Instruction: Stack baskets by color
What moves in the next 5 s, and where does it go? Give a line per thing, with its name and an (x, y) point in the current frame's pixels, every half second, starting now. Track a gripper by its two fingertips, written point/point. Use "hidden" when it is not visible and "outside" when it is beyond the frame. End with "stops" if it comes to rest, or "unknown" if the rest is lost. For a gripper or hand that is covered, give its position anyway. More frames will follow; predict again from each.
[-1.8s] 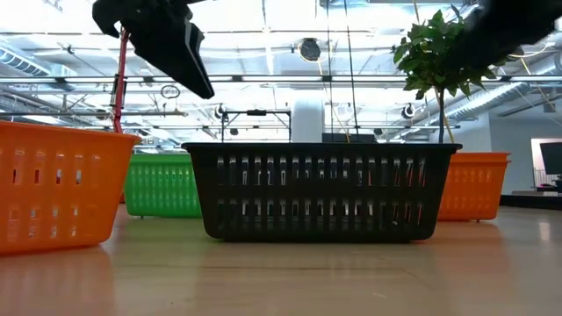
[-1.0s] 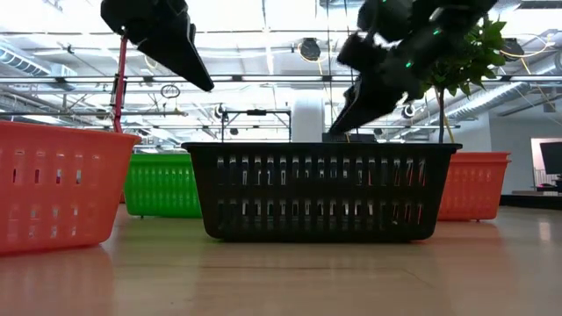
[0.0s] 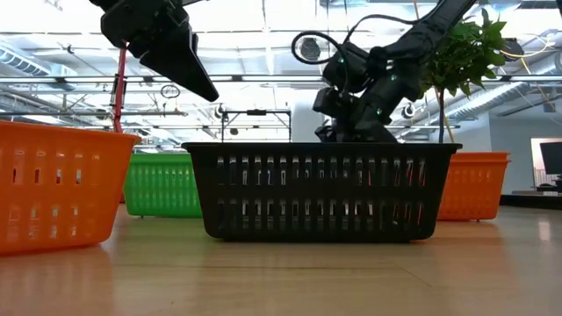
black plastic basket: hidden hidden hidden (317, 140) (321, 114) (319, 102) (320, 108) (315, 111) (320, 109) (328, 44) (309, 9)
robot's left gripper: (218, 99)/(216, 99) (218, 98)/(216, 99) (218, 98)/(216, 99) (234, 93)/(235, 94) (270, 39)/(278, 35) (291, 48)/(294, 42) (305, 75)/(308, 72) (296, 90)/(298, 89) (298, 86)/(298, 86) (299, 20)/(299, 20) outside
robot's right gripper: (320, 177)/(314, 175) (316, 175)/(315, 174) (315, 173)/(315, 172) (317, 116)/(317, 116) (323, 90)/(323, 90) (321, 67)/(321, 67) (317, 83)/(317, 83) (312, 80)/(312, 80) (309, 61)/(310, 59) outside outside

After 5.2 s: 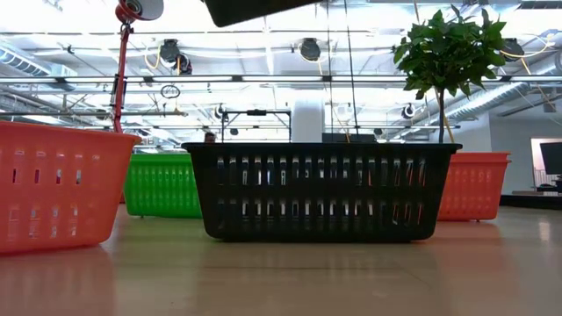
black plastic basket: (299, 0) (310, 0) (329, 41) (330, 97) (325, 133) (320, 183) stops
robot's left gripper: outside outside outside (277, 56)/(277, 56) (275, 90)/(274, 91) (264, 107)/(259, 110) (283, 13)/outside outside outside outside outside
robot's right gripper: outside outside outside outside outside outside outside (492, 39)/(488, 44) (517, 42)/(509, 49) (520, 35)/(511, 42) (526, 32)/(516, 39)

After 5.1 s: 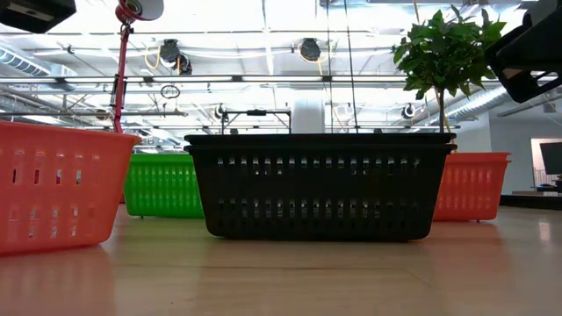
orange plastic basket: (40, 187) (40, 187) (60, 141) (86, 83) (112, 25) (213, 34) (295, 42) (302, 47) (306, 48) (311, 56) (311, 68)
robot's left gripper: outside outside outside outside (1, 3)/outside (187, 45)/(187, 45) (238, 59)/(236, 60) (237, 58)/(236, 58) (245, 59)/(242, 61) (256, 53)/(254, 54) (260, 50)/(258, 52)
robot's right gripper: (527, 31)/(517, 39) (549, 23)/(537, 31) (547, 23)/(535, 32) (543, 10)/(531, 19) outside outside outside outside outside/(353, 5) (373, 19)/(366, 20) (375, 42)/(370, 43)

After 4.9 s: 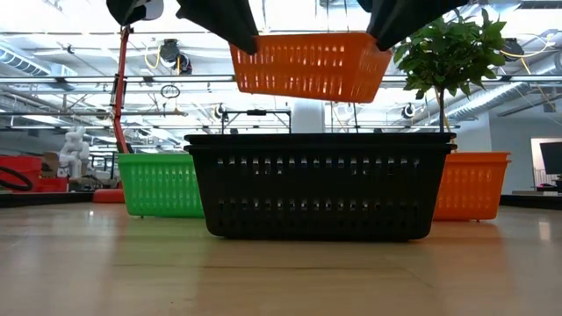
orange plastic basket: (311, 67) (311, 71) (313, 71) (317, 66) (318, 70) (321, 67) (328, 74) (342, 81) (373, 104) (401, 100) (429, 96)
orange plastic basket: (441, 186) (441, 186) (441, 186) (441, 186) (441, 186) (441, 186) (441, 186) (444, 186) (455, 186) stops
robot's left gripper: (259, 51)/(258, 51) (259, 57)/(257, 58) (260, 58)/(256, 59) (263, 54)/(260, 55) (265, 58)/(264, 59) (268, 55)/(265, 56) (272, 50)/(268, 52) (284, 42)/(278, 48) outside/(259, 6) outside outside/(253, 1)
robot's right gripper: (375, 41)/(366, 42) (380, 33)/(362, 30) (387, 33)/(370, 31) (389, 34)/(377, 33) (389, 36)/(382, 35) (395, 39)/(381, 37) (391, 54)/(390, 54) (389, 56)/(388, 56) (385, 41)/(385, 41) outside (476, 12)/(476, 12)

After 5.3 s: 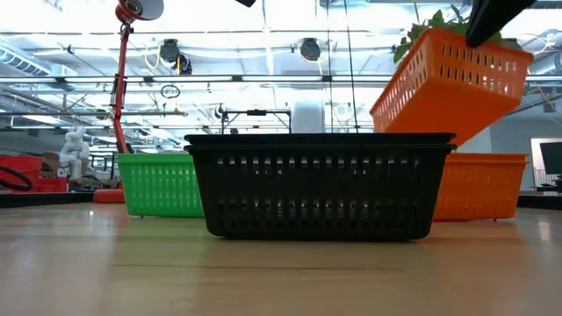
orange plastic basket: (446, 93) (442, 112) (439, 131) (436, 160) (436, 178) stops
orange plastic basket: (455, 186) (447, 186) (439, 186) (436, 186) stops
robot's left gripper: (257, 1)/(254, 4) (258, 5)/(255, 8) (258, 5)/(255, 8) (258, 5)/(255, 9) (258, 6)/(254, 8) (255, 10)/(250, 12) (254, 10)/(249, 13) stops
robot's right gripper: (468, 37)/(468, 37) (454, 81)/(454, 80) (446, 111)/(446, 111) (442, 113)/(440, 112) (460, 103)/(453, 102) (496, 134)/(494, 133) (469, 158)/(469, 158) (456, 159)/(456, 159) (473, 141)/(473, 141) outside outside

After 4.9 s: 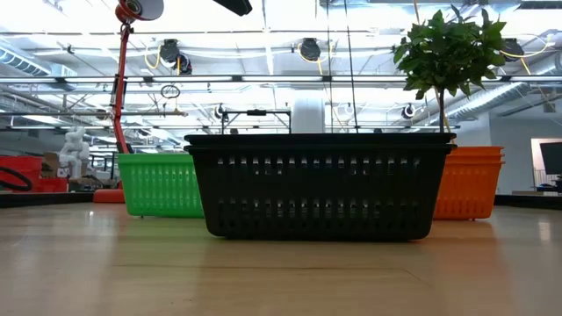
green plastic basket: hidden hidden hidden hidden hidden (499, 42) (426, 23) (353, 4) (338, 0) (333, 0) (327, 0)
robot's left gripper: (251, 13)/(247, 14) (251, 13)/(247, 13) (257, 8)/(254, 6) outside outside outside outside outside outside outside outside

